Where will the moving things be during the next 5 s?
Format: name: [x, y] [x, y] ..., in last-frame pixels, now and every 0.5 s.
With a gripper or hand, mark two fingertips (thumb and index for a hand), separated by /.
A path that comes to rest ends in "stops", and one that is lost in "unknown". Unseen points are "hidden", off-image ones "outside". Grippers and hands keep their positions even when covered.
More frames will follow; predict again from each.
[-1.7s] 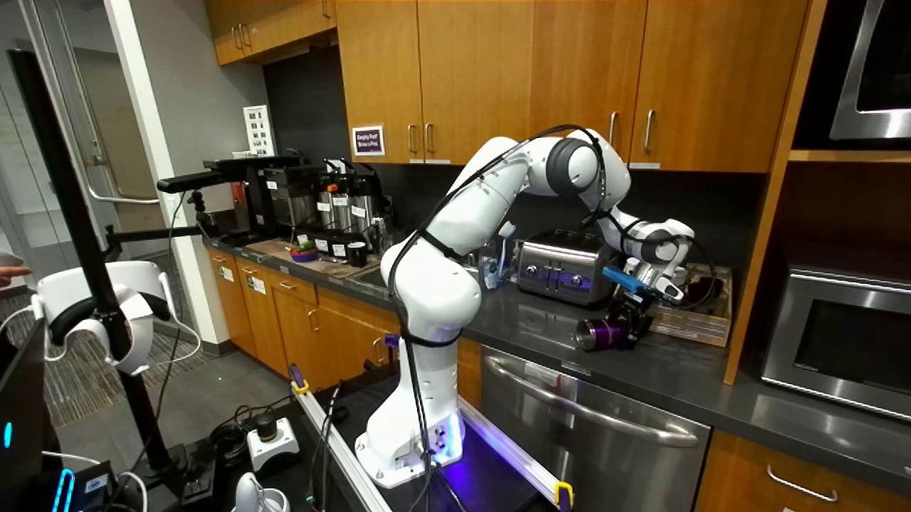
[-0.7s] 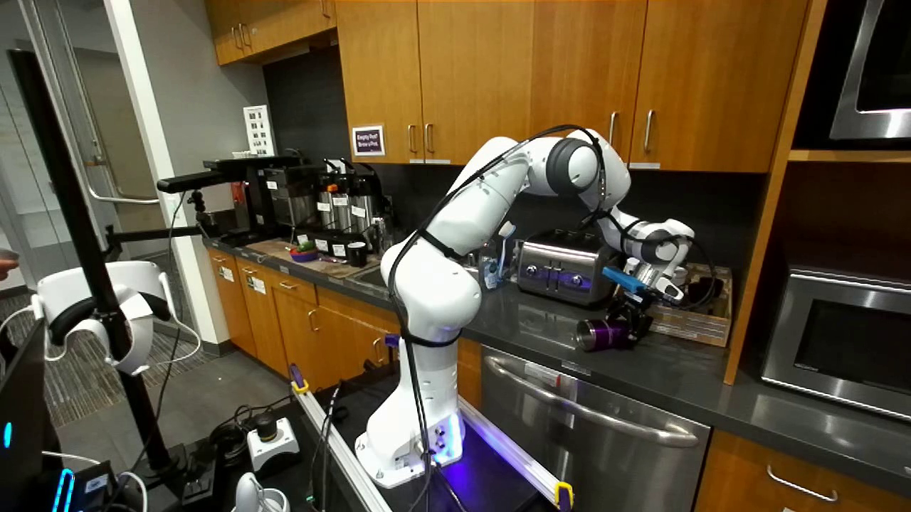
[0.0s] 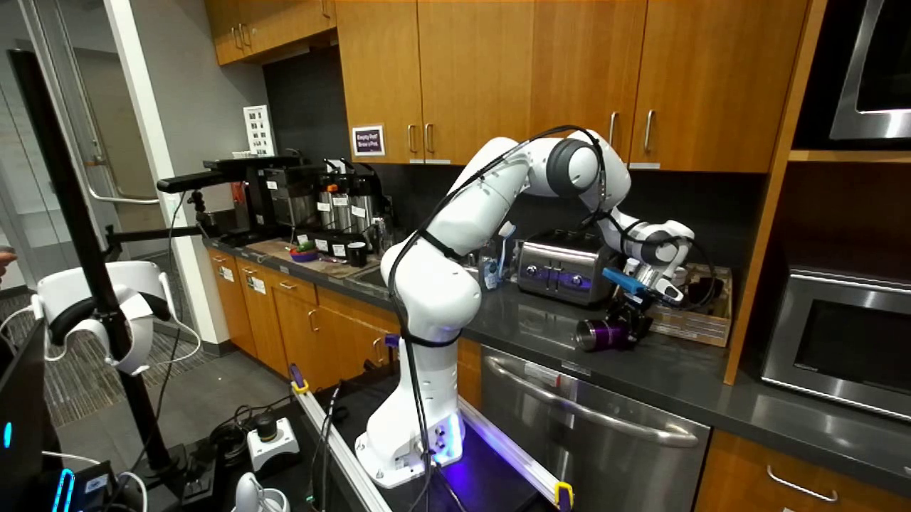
purple tumbler: [604, 334] [602, 335] [597, 336] [603, 323] [614, 312] [628, 308] [640, 306] [650, 306] [659, 319] stops
gripper: [624, 345]/[606, 330] [621, 345]/[606, 333] [616, 353]/[594, 341] [623, 341]/[593, 332] [630, 327]/[597, 323] [649, 322]/[613, 322] [659, 318]/[623, 320] [672, 317]/[635, 320] [682, 332]/[645, 336] [687, 330]/[650, 335] [688, 334]/[651, 340]

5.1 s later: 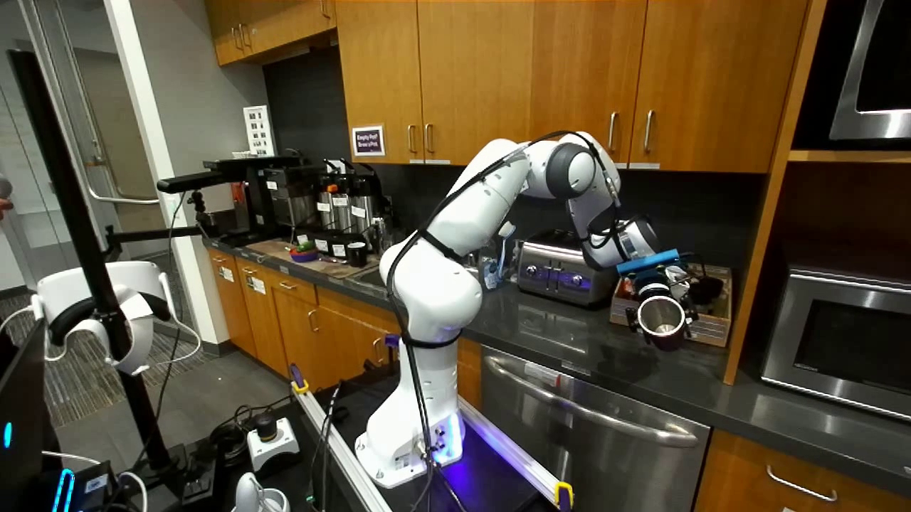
purple tumbler: [662, 323] [639, 299] [626, 280] [636, 280] [647, 279] [657, 279] [671, 287] [684, 295] [690, 299] stops
gripper: [688, 333]/[651, 340] [664, 303]/[633, 321] [653, 278]/[628, 303] [670, 272]/[650, 299] [676, 271]/[661, 299] [678, 274]/[664, 300] [681, 277]/[657, 292] [703, 302]/[680, 312] [709, 310]/[687, 321] stops

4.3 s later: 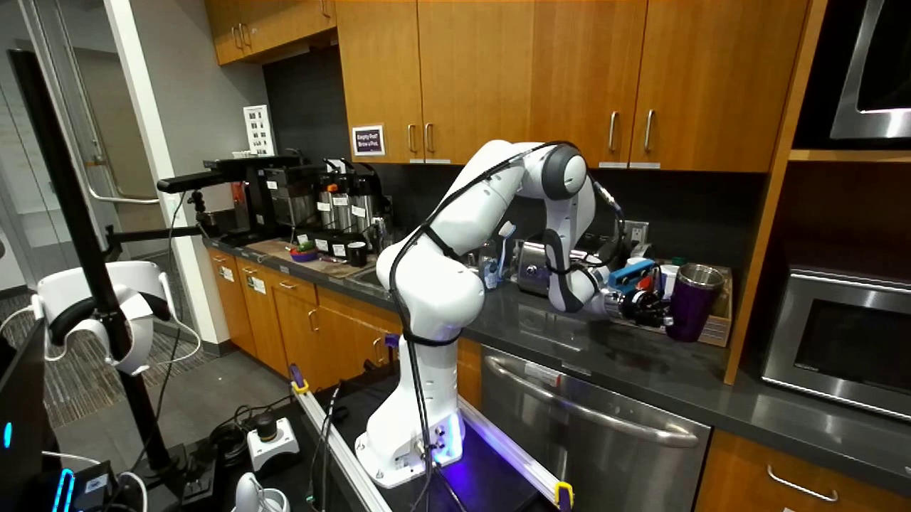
purple tumbler: [693, 302] [693, 304] [693, 306] [693, 311] [691, 332] [691, 349] [701, 354] stops

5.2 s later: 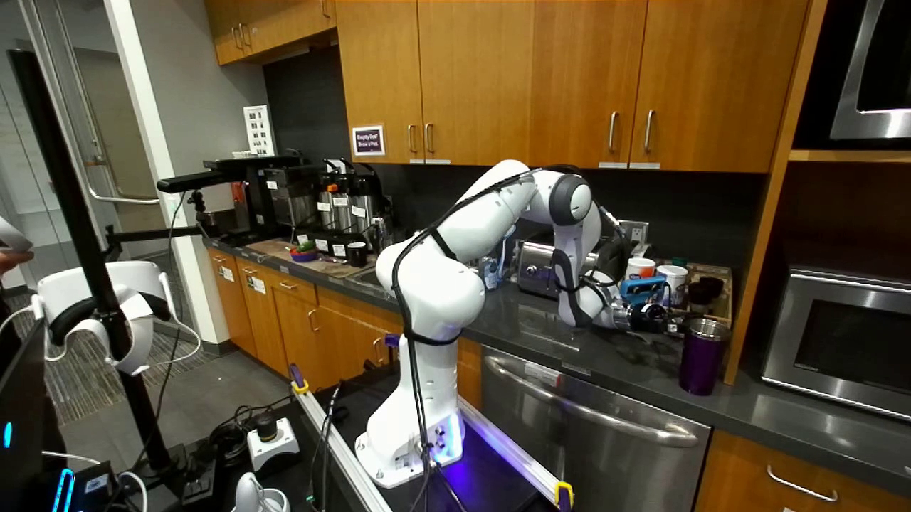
hand on the right: outside outside outside outside outside [778, 183]/[775, 176] [662, 186]/[656, 180] [654, 241]/[648, 238] [663, 256]/[657, 252] [670, 267]/[665, 263] [670, 267]/[665, 263]
gripper: [717, 321]/[691, 327] [717, 311]/[695, 322] [713, 296]/[701, 309] [712, 295]/[700, 308] [712, 295]/[700, 308] [687, 297]/[684, 310] [668, 295]/[674, 307] stops

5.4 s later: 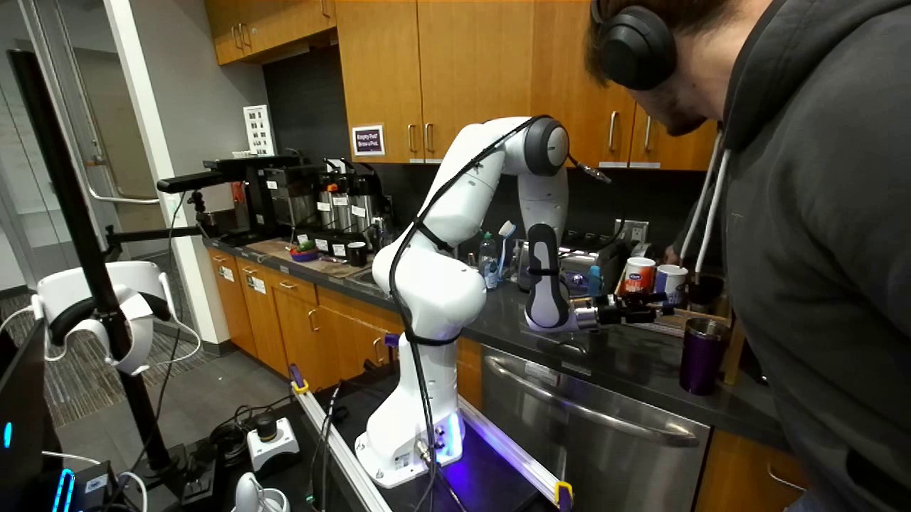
hand on the right: [670, 267]/[665, 263] [670, 267]/[665, 263] [672, 267]/[666, 263] [673, 267]/[668, 263] [672, 267]/[665, 262] [670, 266]/[663, 260] [670, 265]/[663, 260] [669, 265]/[663, 260] [672, 243]/[669, 236] [677, 210]/[677, 201] [682, 178]/[685, 165]

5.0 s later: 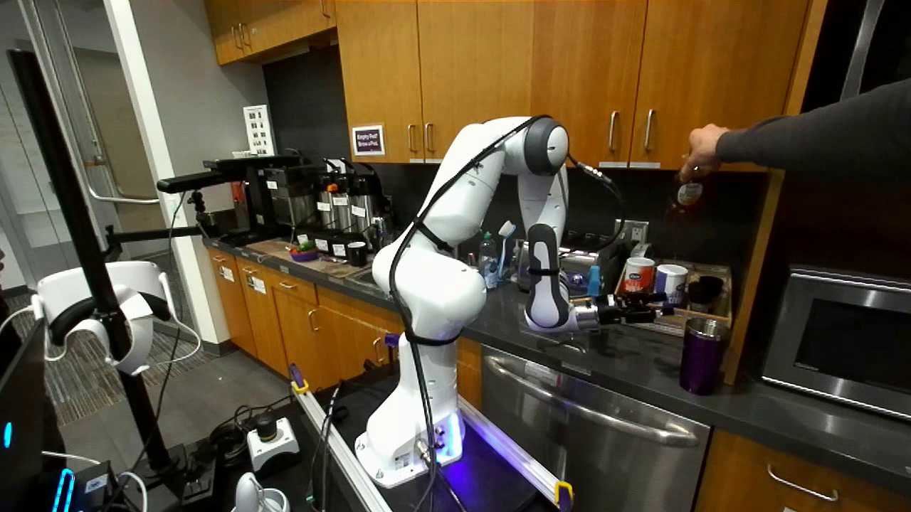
amber honey bottle: [688, 195] [683, 217] [679, 240] [680, 241] [684, 229] [685, 219] [699, 206] [808, 194] hidden hidden hidden
hand on the right: [682, 178]/[685, 165] [678, 200]/[679, 189] [674, 222]/[673, 212] [671, 224]/[670, 215] [670, 213]/[668, 203] [670, 204]/[668, 193] [686, 188]/[681, 174] [807, 162]/[803, 146] outside outside outside
hand on the left: outside outside outside outside outside [663, 223]/[655, 230] [659, 224]/[656, 231] [726, 224]/[722, 231] outside outside outside

